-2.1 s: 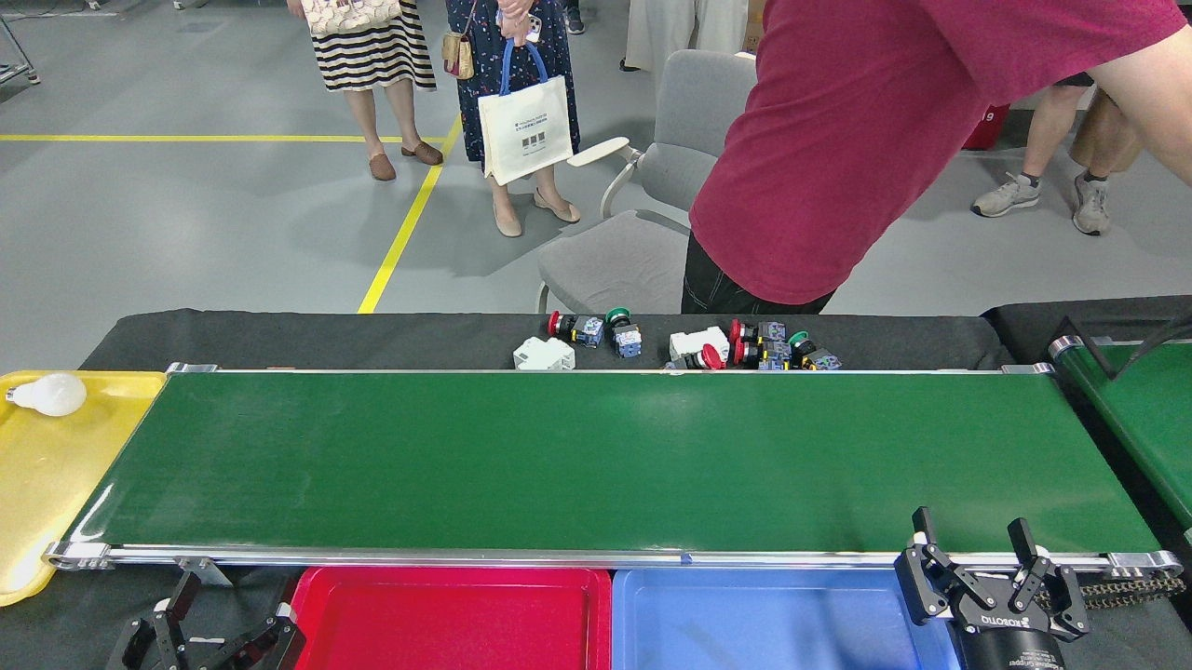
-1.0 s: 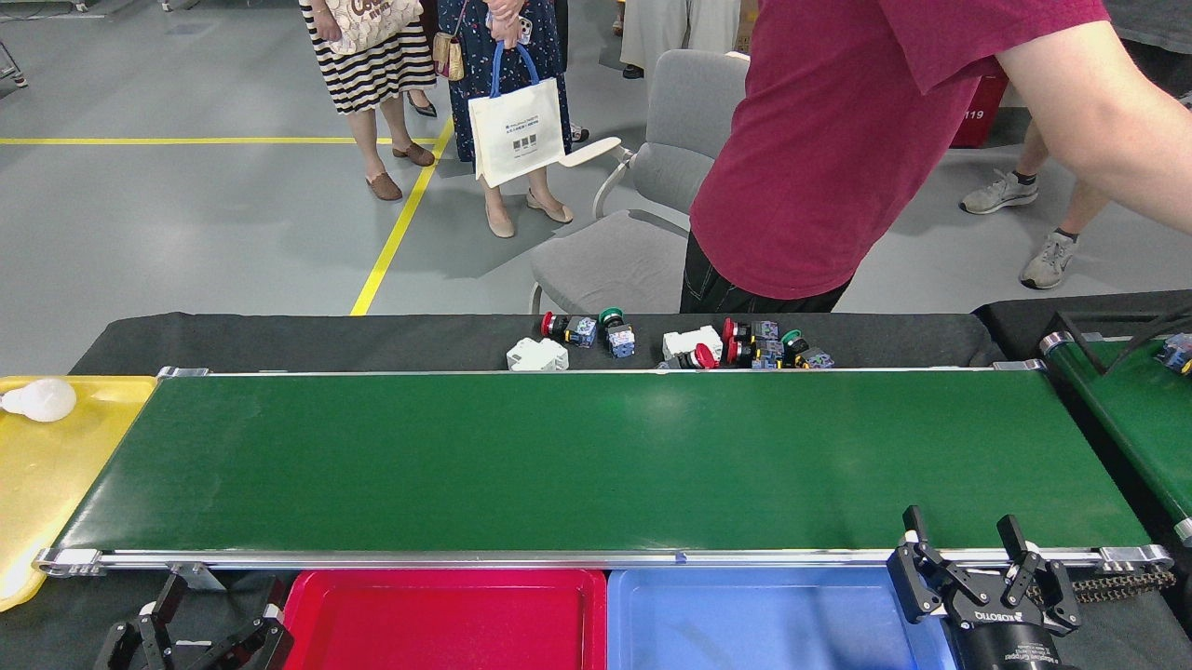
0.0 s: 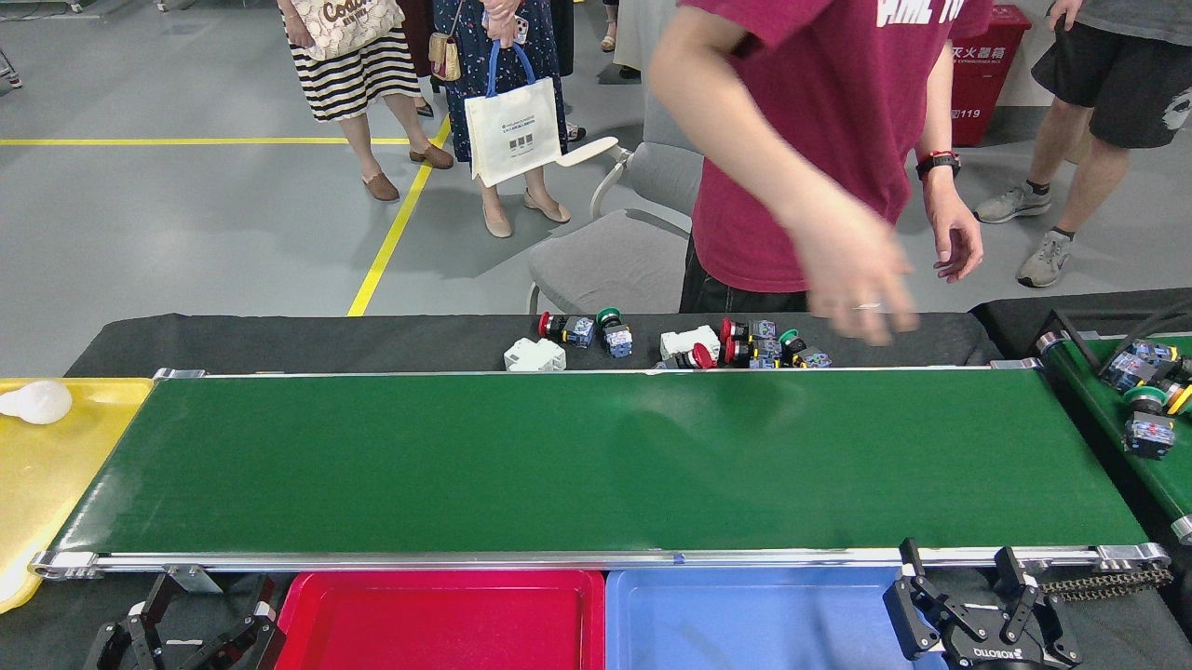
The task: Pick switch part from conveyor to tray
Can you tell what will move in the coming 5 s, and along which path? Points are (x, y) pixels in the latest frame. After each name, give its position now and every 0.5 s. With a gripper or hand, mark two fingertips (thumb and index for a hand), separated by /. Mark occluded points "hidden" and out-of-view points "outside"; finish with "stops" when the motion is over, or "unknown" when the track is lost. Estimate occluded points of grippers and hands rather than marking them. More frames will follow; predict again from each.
green push-button switch: (1149, 423) (1037, 436) (1004, 438) (967, 439) (928, 439) (891, 439) (858, 439) (819, 439) (775, 438) (743, 439) (706, 439)
yellow push-button switch: (1145, 381) (1123, 407) (1064, 440) (1022, 441) (983, 441) (946, 442) (912, 443) (876, 441) (836, 439) (799, 441) (764, 443)
green push-button switch: hidden (1181, 428) (1148, 453) (1073, 486) (1028, 488) (990, 488) (957, 488) (906, 485) (788, 495) (596, 621) (489, 664)
green push-button switch: (1164, 361) (1146, 374) (1103, 384) (1012, 388) (947, 383) (913, 384) (883, 385) (846, 385) (807, 384) (775, 385) (742, 385)
red push-button switch: hidden hidden hidden (1182, 391) (1152, 402) (1082, 416) (1001, 430) (963, 430) (922, 430) (888, 430) (853, 432)
white circuit breaker: (689, 346) (691, 345) (700, 342) hidden hidden hidden (1164, 399) (1132, 405) (1080, 421) (1048, 432) (1012, 435)
red push-button switch: (749, 331) (752, 331) (775, 328) (834, 297) hidden hidden hidden hidden hidden (1186, 417) (1167, 429)
red push-button switch: (751, 352) (753, 351) (777, 341) (848, 307) hidden hidden hidden hidden hidden hidden hidden
green push-button switch: (803, 352) (804, 351) (818, 346) (873, 317) hidden hidden hidden hidden hidden (1175, 370) (1144, 370)
white circuit breaker: (536, 356) (536, 356) (536, 356) (536, 356) (536, 356) (538, 356) (542, 356) (553, 357) (553, 357) (553, 357) (637, 340)
red push-button switch: (568, 329) (568, 329) (568, 329) (568, 329) (568, 329) (570, 329) (579, 329) (615, 334) (616, 352) (539, 340) (602, 320)
green push-button switch: (617, 333) (617, 333) (617, 333) (617, 333) (617, 333) (618, 333) (625, 332) (650, 331) (652, 340) (568, 346) (639, 315)
red push-button switch: (687, 361) (687, 361) (691, 362) (704, 365) (704, 365) (706, 365) (708, 365) (707, 364) (712, 358) (755, 337) (913, 274)
yellow push-button switch: (775, 365) (775, 365) (775, 365) (775, 365) (775, 365) (776, 365) (778, 365) (771, 362) (746, 352) (770, 342) (928, 280)
human hand on the left: (905, 275)/(913, 328) (706, 311)/(703, 337) (818, 321)/(811, 347) (1185, 298)/(1181, 329) (743, 251)/(743, 279) (702, 273)/(671, 303) (647, 306)/(585, 339) (662, 316)/(650, 350) (656, 319)/(653, 366) (592, 335)/(553, 363) (663, 311)/(625, 330)
human hand on the right: (942, 261)/(950, 279) (747, 306)/(750, 346) (765, 311)/(775, 342) (815, 281)/(842, 317) outside outside (965, 275)/(1008, 299) (738, 343)/(770, 366) (701, 349)/(752, 364) (737, 325)/(771, 356) (898, 270)/(940, 291)
robot's left gripper: (174, 578)/(266, 579) (174, 577)/(266, 577) (174, 577)/(266, 577) (173, 577)/(265, 577) (174, 575)/(266, 575) (174, 572)/(266, 573) (179, 566)/(270, 567) (179, 566)/(270, 567) (179, 567)/(270, 568) (183, 557)/(274, 558) (195, 556)/(284, 559)
robot's right gripper: (997, 553)/(908, 545) (996, 552)/(907, 545) (997, 553)/(908, 545) (997, 553)/(908, 545) (1006, 558)/(917, 548) (1037, 515)/(950, 499) (991, 488)/(926, 477) (919, 467)/(908, 466) (773, 467)/(762, 471) (590, 598)/(544, 644) (578, 586)/(510, 644)

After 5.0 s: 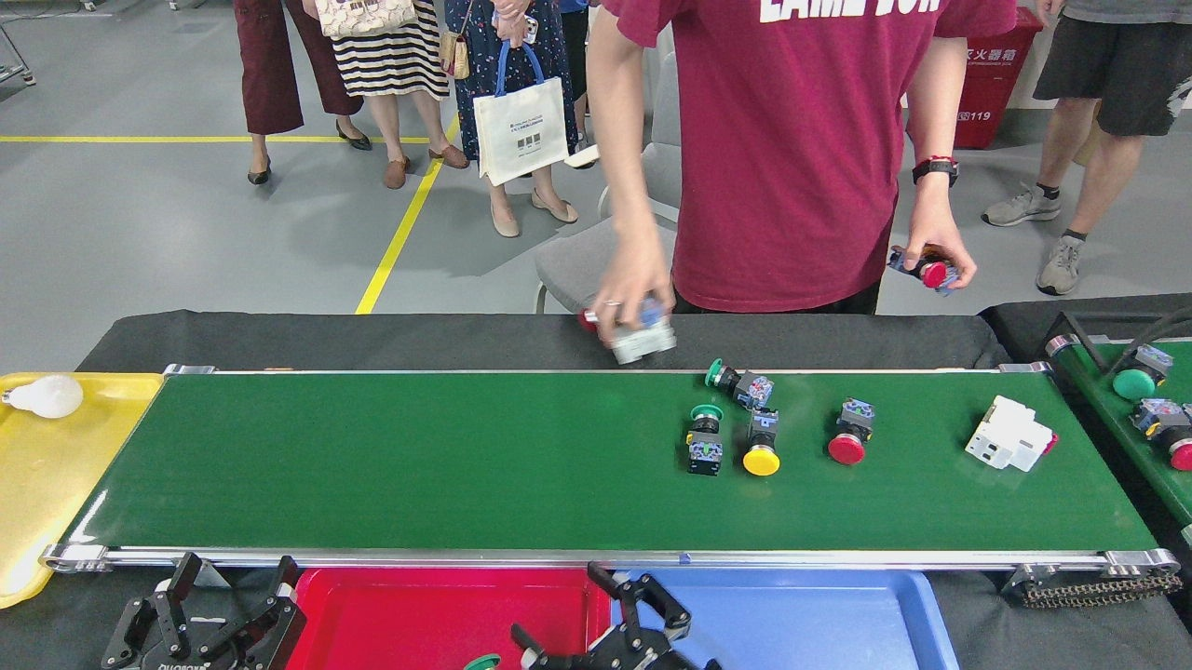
green push-button switch: (704, 439) (663, 439) (614, 439) (576, 439) (543, 438) (519, 503) (509, 655) hidden hidden hidden hidden
yellow push-button switch: (762, 443) (719, 441) (670, 441) (632, 440) (597, 439) (566, 439) (537, 439) (500, 439) (460, 440) (412, 441) (365, 440)
green push-button switch: (739, 385) (702, 383) (654, 383) (619, 383) (585, 384) (555, 385) (531, 384) (497, 385) (460, 384) (415, 387) (381, 388)
red push-button switch: (851, 432) (808, 430) (759, 427) (721, 427) (685, 428) (653, 428) (626, 429) (590, 429) (551, 429) (504, 430) (468, 432)
white circuit breaker: (1010, 435) (968, 432) (916, 427) (877, 426) (841, 428) (809, 431) (779, 432) (738, 429) (699, 428) (653, 428) (615, 428)
red push-button switch: (1166, 430) (1033, 446) (986, 444) (945, 444) (908, 446) (876, 448) (849, 452) (814, 445) (761, 442) (629, 514) (507, 608)
red push-button switch: hidden (1149, 437) (1033, 448) (986, 447) (949, 447) (918, 451) (891, 447) (853, 423) (812, 419) (766, 421) (729, 421)
green push-button switch: (1142, 370) (1113, 381) (1040, 393) (994, 399) (959, 402) (929, 406) (906, 410) (874, 406) (834, 405) (787, 404) (750, 404)
white circuit breaker: (643, 339) hidden (1165, 403) (1115, 411) (1070, 423) (1042, 435) (1018, 443) (980, 443) (938, 441) (889, 437) (850, 437)
red push-button switch: (607, 318) hidden hidden hidden hidden (1167, 427) (1113, 446) (1028, 454) (984, 451) (933, 446) (895, 445)
green push-button switch: (644, 313) hidden hidden hidden (1179, 370) (1163, 378) (1144, 396) (1096, 418) (1018, 443) (969, 439) (930, 439)
red push-button switch: (924, 270) (956, 218) (1089, 197) hidden hidden hidden hidden (1143, 401) (1055, 405) (962, 398) (925, 399)
yellow push-button switch: (939, 275) (941, 216) hidden hidden hidden hidden hidden hidden (1163, 388) (1100, 398) (1028, 416)
human hand on the left: (669, 309)/(631, 328) outside outside outside (754, 252)/(751, 278) (726, 267)/(721, 291) (702, 280)/(690, 298) (710, 278)/(700, 295) (706, 277)/(694, 295) (688, 271)/(675, 286) (683, 270)/(672, 283)
human hand on the right: (909, 266)/(952, 287) (925, 202)/(954, 222) (1068, 195)/(1101, 207) outside outside (928, 257)/(956, 263) (952, 287)/(955, 306) (928, 289)/(926, 310) (931, 291)/(931, 309) (910, 299)/(916, 311) (907, 301)/(916, 312)
robot's left gripper: (195, 556)/(284, 559) (301, 546)/(382, 561) (525, 469)/(602, 500) (529, 449)/(600, 474) (540, 431)/(551, 435) (490, 456)/(490, 457) (476, 635)/outside (224, 578)/(313, 577) (335, 484)/(413, 495) (373, 459)/(445, 472) (373, 420)/(376, 420)
robot's right gripper: (584, 575)/(516, 632) (857, 474)/(780, 480) (957, 542)/(874, 538) (938, 546)/(857, 538) (936, 544)/(853, 540) (899, 486)/(819, 484) (888, 472)/(811, 461) (819, 444)/(795, 442) (792, 412)/(787, 412) (626, 503)/(621, 505) (566, 564)/(493, 609)

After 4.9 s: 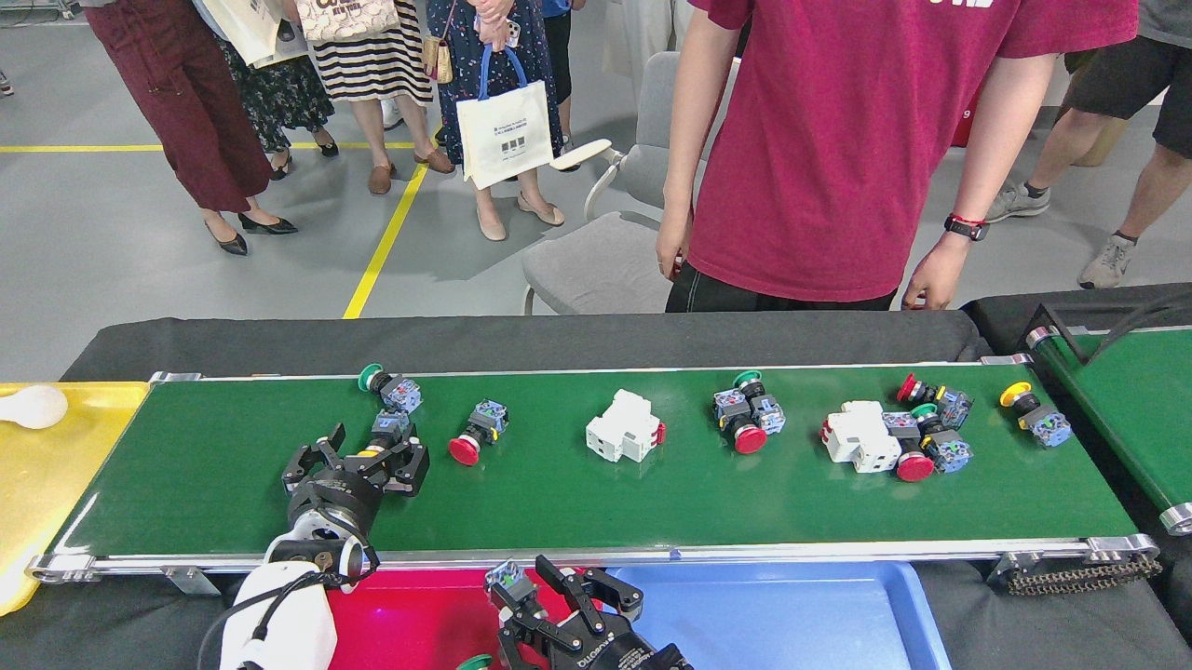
yellow push-button switch: (384, 439) (313, 443) hidden hidden hidden hidden hidden hidden hidden hidden hidden
green push-button switch: (391, 387) (353, 389) (324, 389) (283, 393) (251, 393) (213, 395) (182, 394) (176, 383) (128, 404) (110, 413) (102, 418)
red push-button switch: (479, 432) (438, 432) (406, 432) (365, 435) (329, 436) (293, 437) (272, 433) (316, 417) (436, 663) hidden hidden
white circuit breaker: (626, 428) (583, 428) (551, 430) (510, 432) (474, 434) (434, 433) (398, 432) (382, 426) (346, 424) (306, 428) (269, 430)
red push-button switch: (516, 596) (484, 640) (486, 640) (484, 644) (484, 643) (482, 641) (481, 638) (494, 633) stops
red push-button switch: (739, 421) (699, 421) (667, 423) (627, 424) (590, 425) (549, 426) (514, 424) (495, 421) (459, 421) (421, 423) (384, 425)
green push-button switch: (760, 404) (721, 404) (689, 406) (649, 406) (614, 408) (574, 407) (538, 406) (520, 404) (486, 404) (447, 406) (411, 406)
white circuit breaker: (861, 437) (820, 437) (786, 439) (746, 441) (708, 441) (666, 441) (628, 439) (607, 439) (569, 439) (531, 441) (494, 441)
red push-button switch: (905, 445) (865, 447) (832, 449) (791, 450) (753, 450) (710, 448) (676, 445) (672, 440) (657, 417) (602, 548) (531, 648)
green push-button switch: (941, 439) (900, 439) (868, 443) (828, 443) (788, 443) (747, 442) (710, 439) (702, 434) (688, 411) (580, 533) (555, 611)
red push-button switch: (935, 398) (896, 400) (866, 402) (828, 402) (791, 402) (750, 402) (713, 402) (703, 398) (683, 387) (645, 390) (610, 391)
yellow push-button switch: (1036, 415) (1006, 417) (976, 421) (936, 421) (898, 420) (856, 418) (817, 417) (801, 423) (765, 424) (726, 426) (690, 424)
robot's left gripper: (369, 421)/(388, 421) (325, 433)/(327, 433) (361, 634)/outside (190, 580)/(277, 578) (236, 475)/(315, 489) (239, 443)/(310, 449) (278, 426)/(298, 427) (318, 401)/(323, 402) (398, 650)/outside (244, 568)/(329, 580) (197, 530)/(287, 528)
robot's right gripper: (561, 563)/(489, 610) (636, 490)/(560, 517) (892, 466)/(810, 468) (953, 569)/(865, 565) (955, 567)/(867, 563) (819, 473)/(741, 478) (739, 443)/(666, 450) (733, 445)/(669, 451) (699, 425)/(663, 429) (635, 513)/(597, 533) (594, 597)/(528, 659)

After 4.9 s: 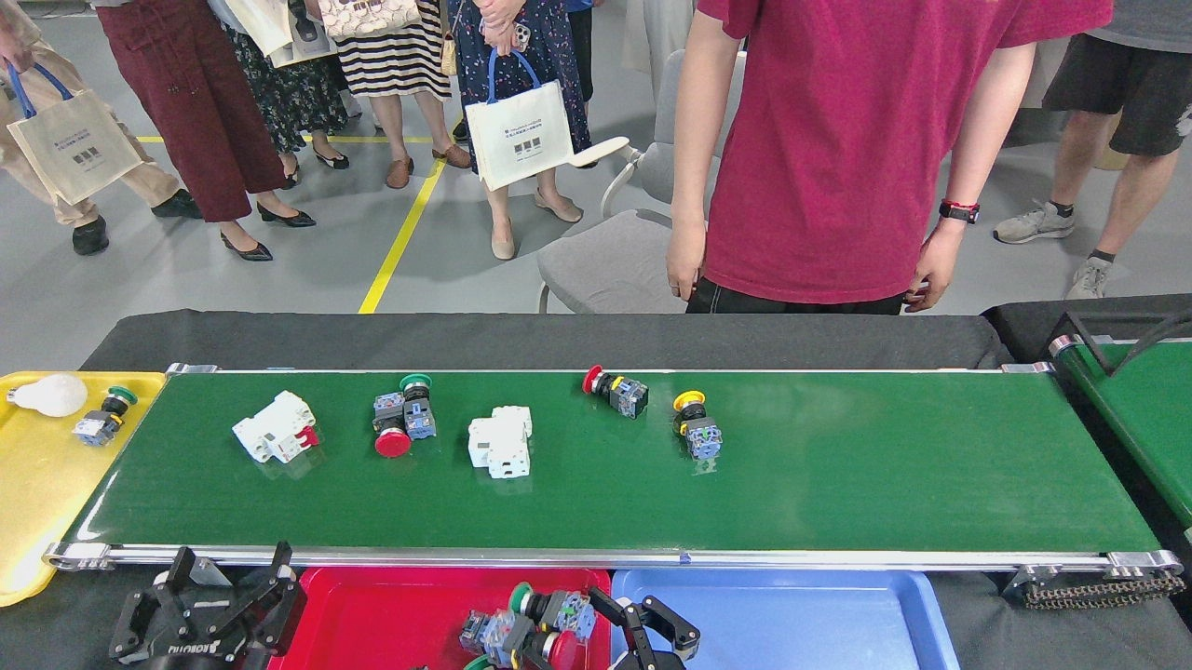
green push-button switch: (102, 417) (98, 421) (84, 430) (75, 434) (75, 434) (78, 421) (71, 421) (70, 421) (65, 424) (62, 426) (54, 430)
white circuit breaker: (276, 430) (238, 432) (188, 437) (147, 441) (108, 443) (67, 461) (52, 469) (51, 469) (46, 473) (44, 474) (37, 480)
red push-button switch: (391, 424) (352, 426) (303, 430) (260, 432) (245, 385) (392, 602) (433, 638) (409, 648) (404, 648) stops
green push-button switch: (417, 406) (382, 408) (331, 411) (290, 415) (277, 369) (422, 603) (370, 624) (366, 624) (363, 625) stops
white circuit breaker: (501, 441) (462, 441) (413, 445) (370, 448) (354, 445) (330, 443) (288, 445) (252, 445) (213, 443) (180, 441) (151, 434)
red push-button switch: (542, 648) (484, 648) (477, 649) (473, 649) (473, 650) (480, 651) (482, 651) (482, 651) (477, 651) stops
red push-button switch: (617, 391) (579, 391) (533, 391) (491, 393) (456, 395) (433, 393) (393, 395) (360, 397) (319, 400) (285, 403) (240, 407)
yellow push-button switch: (697, 424) (657, 424) (609, 423) (568, 424) (531, 426) (505, 426) (465, 428) (429, 429) (388, 432) (352, 433) (306, 437)
human hand on the left: (693, 285)/(683, 301) (689, 281)/(679, 298) (678, 281)/(669, 298) (671, 283)/(661, 298) (669, 283)/(659, 298) (678, 281)/(668, 298) (674, 281)/(665, 297) (673, 281)/(664, 296) (667, 281)/(657, 296) stops
human hand on the right: (911, 292)/(913, 309) (905, 292)/(907, 311) (894, 290)/(898, 307) (885, 289)/(891, 305) (885, 289)/(890, 305) (896, 292)/(899, 309) (894, 291)/(897, 309) (891, 292)/(895, 309) (884, 290)/(888, 307) (880, 290)/(885, 307) (873, 287)/(879, 304)
robot's left gripper: (190, 553)/(281, 549) (282, 460)/(359, 466) (285, 441)/(358, 443) (269, 423)/(293, 419) (268, 382)/(276, 382) (373, 586)/(431, 642) (189, 561)/(276, 569) (159, 522)/(246, 514) (139, 473)/(223, 461) (143, 460)/(224, 448) (152, 437)/(163, 434)
robot's right gripper: (593, 596)/(528, 659) (665, 469)/(592, 504) (926, 483)/(843, 479) (940, 535)/(858, 532) (940, 545)/(858, 542) (942, 557)/(859, 554) (942, 557)/(859, 554) (931, 561)/(850, 551) (945, 561)/(863, 549) (939, 554)/(856, 547) (931, 544)/(847, 540)

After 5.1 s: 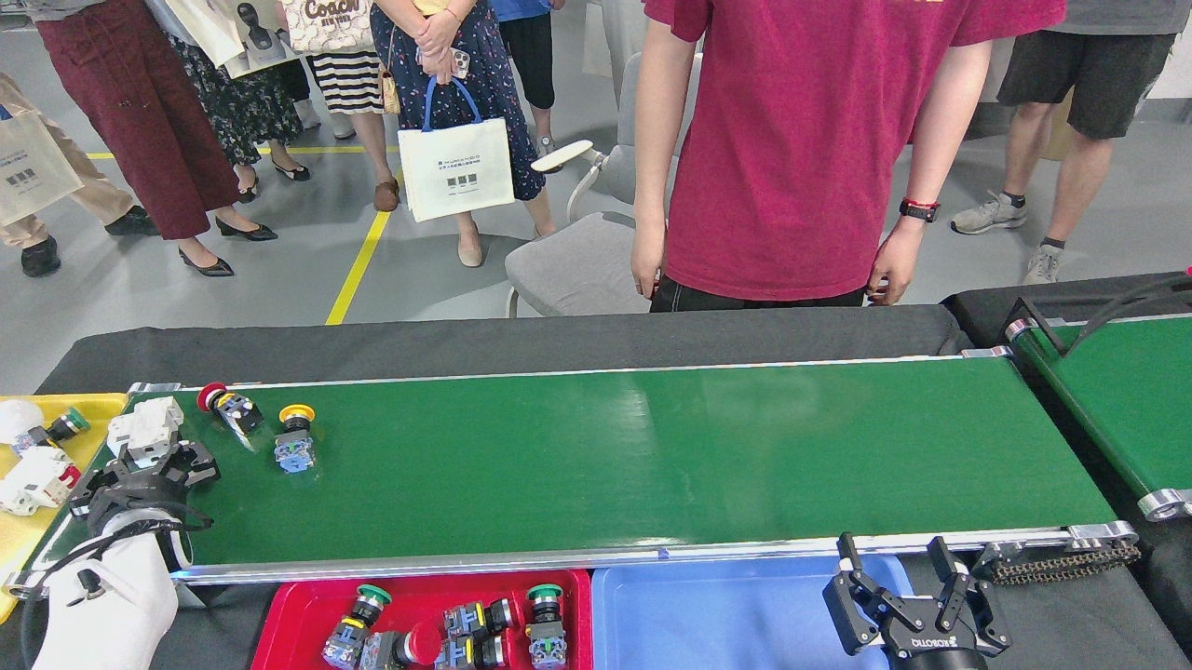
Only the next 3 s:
white circuit breaker: (145, 432) (163, 326) (591, 596) (705, 652) stops
red push-button switch: (229, 408) (213, 399) (180, 400) (139, 404) (100, 421) stops
yellow push-button switch: (294, 437) (271, 436) (234, 437) (192, 439) (162, 438) (125, 437) (99, 439)
human hand on the left: (658, 283)/(648, 298) (665, 283)/(655, 298) (667, 283)/(657, 298) (661, 281)/(652, 296) (663, 281)/(654, 296) (562, 276)/(543, 282) (387, 270)/(352, 259)
human hand on the right: (872, 287)/(877, 303) (879, 290)/(884, 307) (879, 290)/(885, 307) (876, 290)/(881, 305) (879, 290)/(884, 307) (854, 295)/(861, 309) (812, 296)/(821, 309)
robot's left gripper: (150, 437)/(159, 435) (167, 337)/(171, 336) (582, 615)/(588, 623) (651, 625)/outside (294, 539)/(381, 549) (184, 590)/(275, 588) (172, 590)/(264, 585)
robot's right gripper: (929, 543)/(846, 540) (930, 543)/(845, 540) (941, 547)/(855, 542) (950, 545)/(863, 541) stops

